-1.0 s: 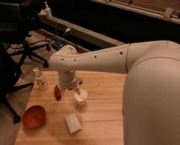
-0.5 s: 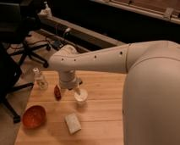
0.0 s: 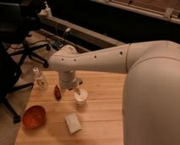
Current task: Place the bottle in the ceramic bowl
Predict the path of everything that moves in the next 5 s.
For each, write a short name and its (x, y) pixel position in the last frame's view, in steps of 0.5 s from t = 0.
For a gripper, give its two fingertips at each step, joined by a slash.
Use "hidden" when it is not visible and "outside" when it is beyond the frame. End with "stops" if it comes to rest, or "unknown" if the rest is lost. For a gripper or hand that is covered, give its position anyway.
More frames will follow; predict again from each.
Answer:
robot's right gripper: (63, 95)/(81, 93) (63, 95)/(81, 93) (63, 95)/(81, 93) (57, 90)/(74, 86) (43, 82)/(59, 75) (30, 76)/(47, 69) (28, 75)/(44, 68) (28, 76)/(44, 70) (32, 75)/(47, 69) (34, 77)/(49, 72) (35, 78)/(41, 75)

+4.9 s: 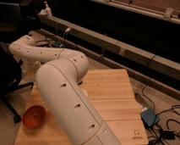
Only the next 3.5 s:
clear plastic bottle: hidden hidden (44, 83) (41, 91) (35, 101) (32, 106) (32, 109) (32, 111)
robot's right gripper: (35, 78)/(43, 75) (38, 78)/(39, 77) (42, 77)/(43, 77) (41, 88)/(42, 87) (31, 97)/(32, 95) (27, 104)/(28, 103) (24, 116)/(32, 103) (22, 121)/(34, 98)

